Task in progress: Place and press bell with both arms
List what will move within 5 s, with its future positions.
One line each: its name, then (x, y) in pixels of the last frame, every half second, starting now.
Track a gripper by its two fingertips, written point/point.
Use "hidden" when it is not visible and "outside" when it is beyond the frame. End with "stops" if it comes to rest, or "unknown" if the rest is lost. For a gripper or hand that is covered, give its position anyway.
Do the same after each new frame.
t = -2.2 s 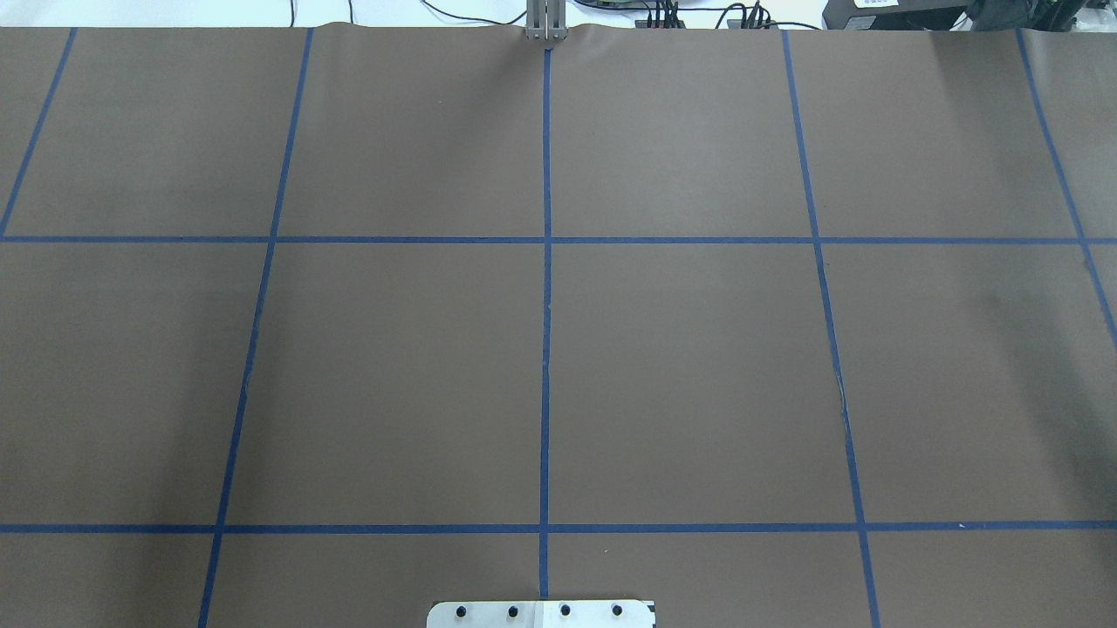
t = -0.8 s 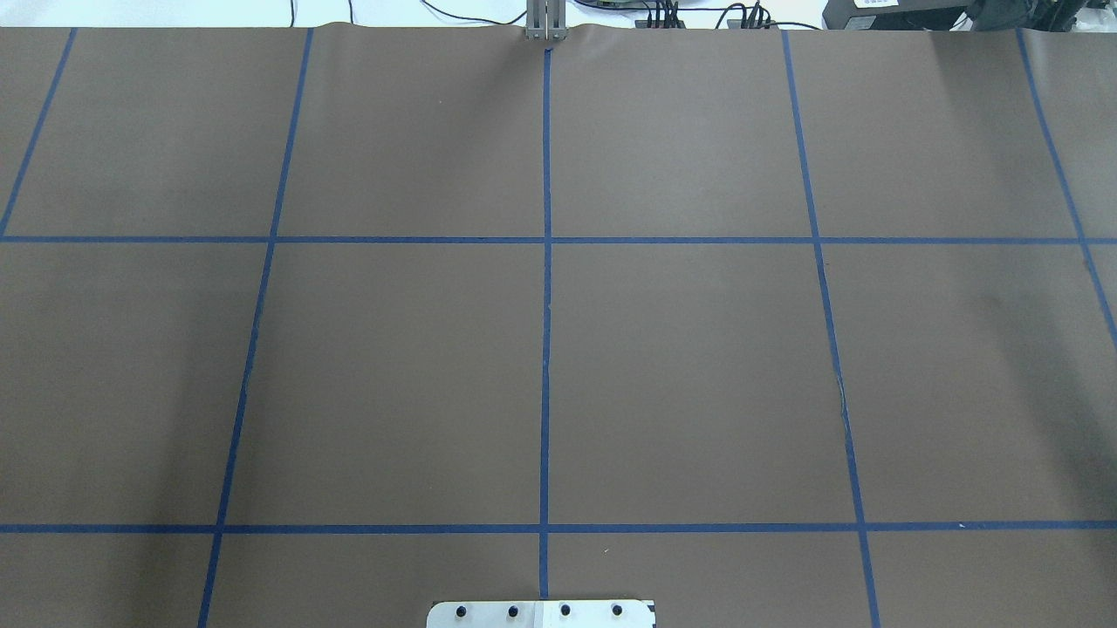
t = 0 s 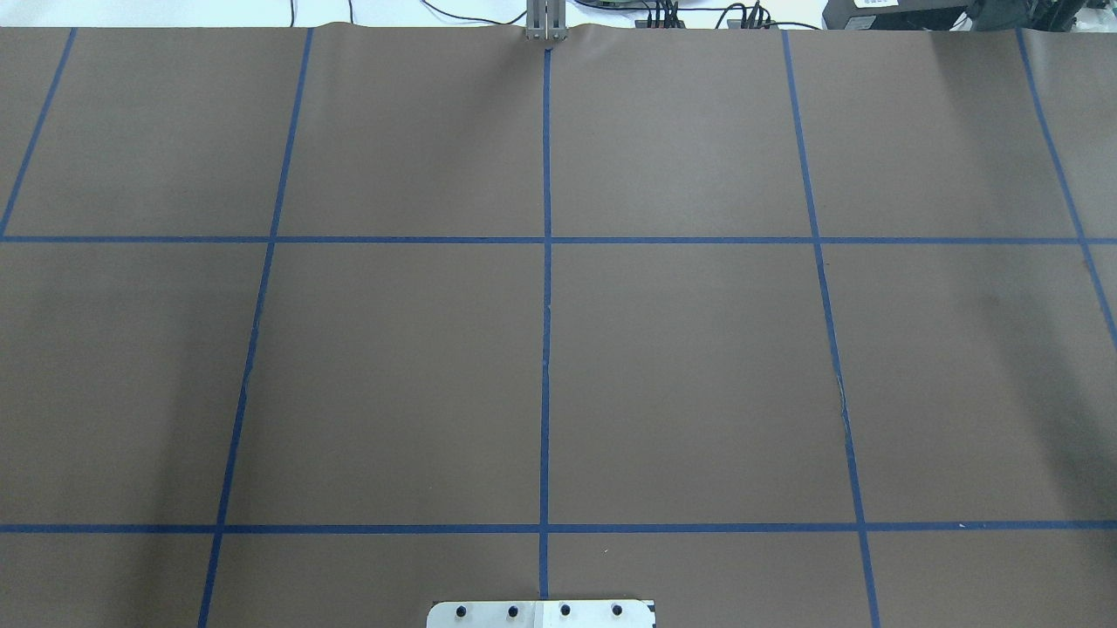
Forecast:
robot's right gripper: outside outside outside outside outside outside outside (1104, 273)/outside (1095, 279)/outside stops

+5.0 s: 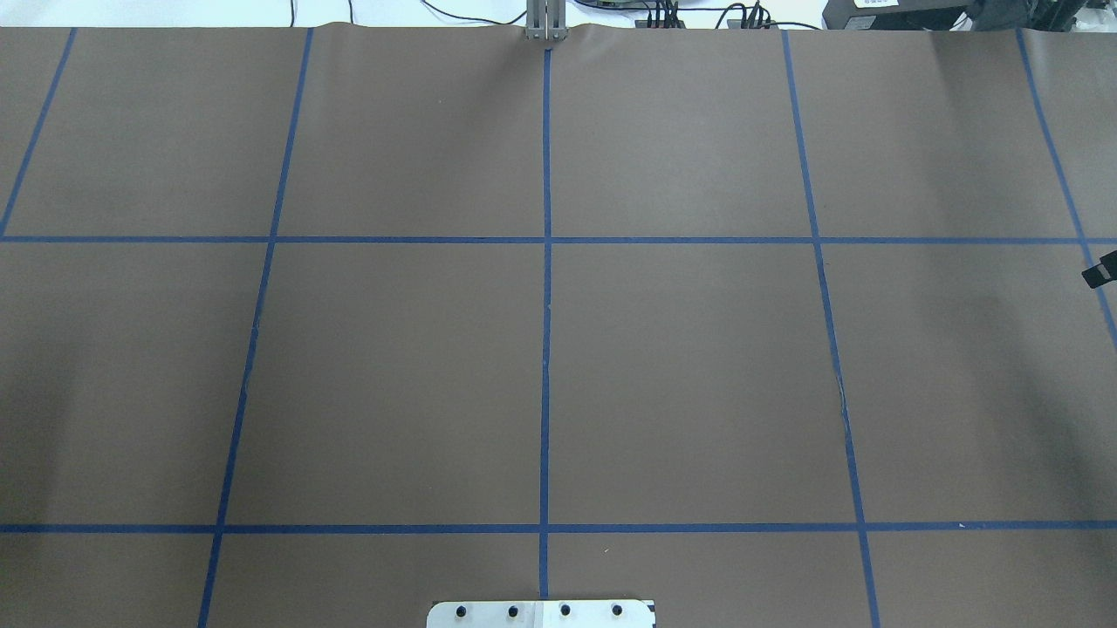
light blue call bell: hidden hidden hidden hidden hidden hidden hidden hidden hidden (294, 414) (401, 390)
robot's left gripper: outside outside outside outside outside outside outside outside (101, 484)/(150, 483) (314, 389)/(364, 390) (468, 348)/(516, 349)

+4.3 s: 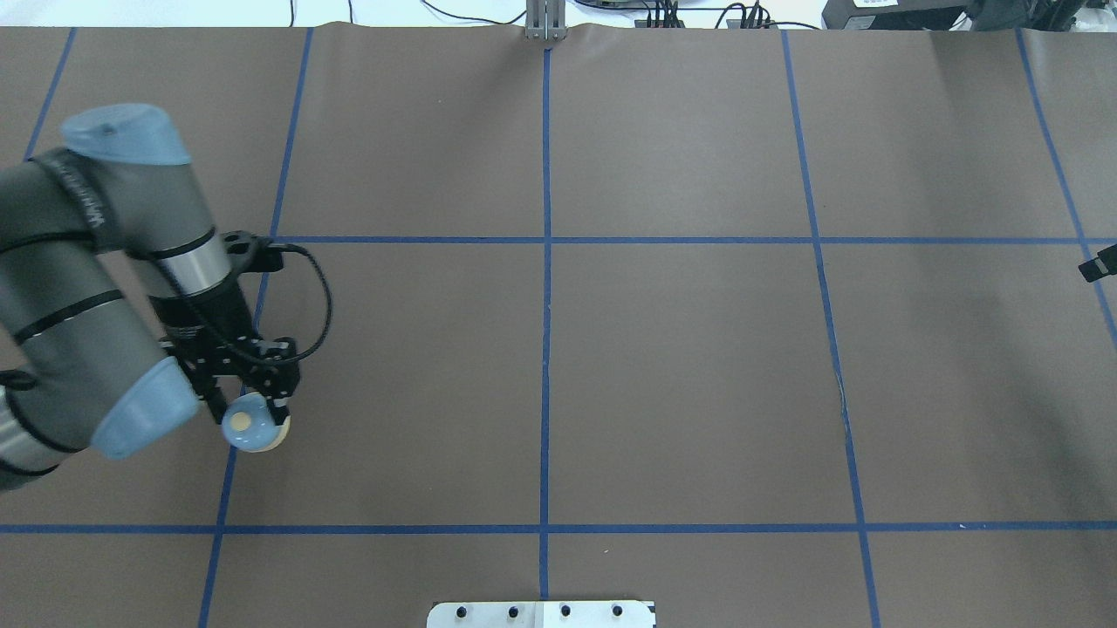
light blue call bell: (255, 422) (362, 399) (469, 376) (545, 360) stops
robot's left gripper: (229, 419)/(280, 420) (432, 353)/(481, 355) (511, 349)/(556, 348) (522, 356)/(566, 356) (521, 359)/(565, 359) (522, 360)/(565, 360) (520, 358)/(564, 358) (513, 348)/(575, 346) (489, 276)/(560, 268) (311, 253)/(385, 244) (200, 242)/(272, 239)
robot's right gripper: (1087, 274)/outside (1089, 276)/outside (1090, 278)/outside (1091, 280)/outside (1088, 278)/outside (1086, 276)/outside (1085, 275)/outside (1081, 269)/outside (1008, 240)/(1064, 219) (771, 244)/(836, 239) (582, 317)/(645, 330)

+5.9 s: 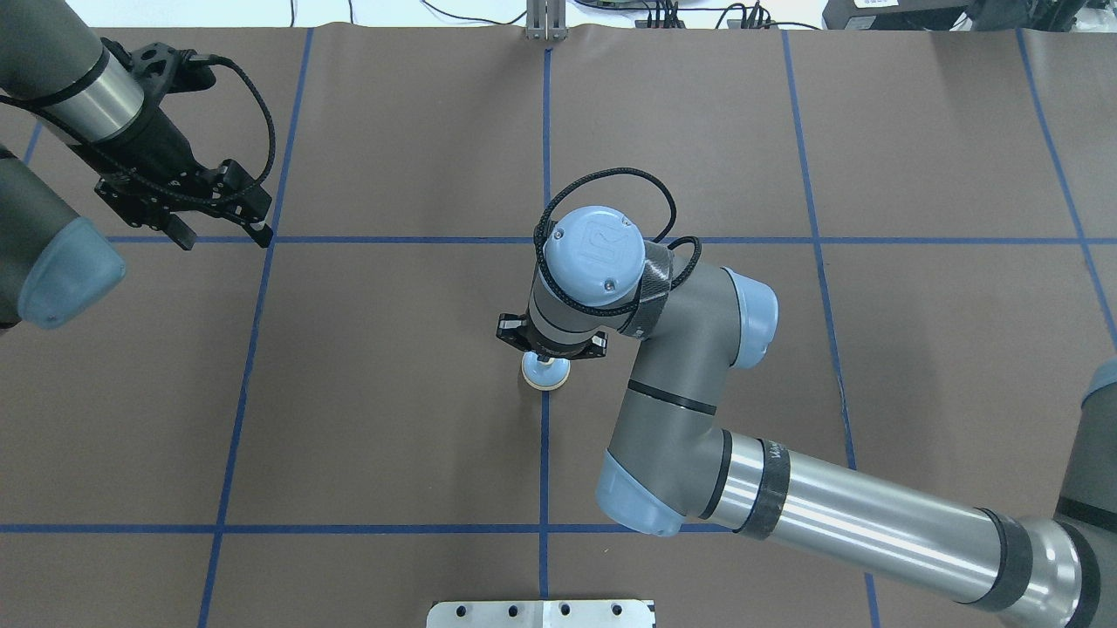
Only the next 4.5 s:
robot's left gripper: (194, 243)/(265, 241) (194, 243)/(265, 240) (192, 242)/(263, 239) (116, 235)/(186, 239) outside outside outside outside outside outside
robot's right gripper: (544, 354)/(544, 354) (549, 361)/(549, 361) (562, 342)/(562, 342) (736, 274)/(737, 274) (984, 246)/(1034, 245) outside outside outside outside outside

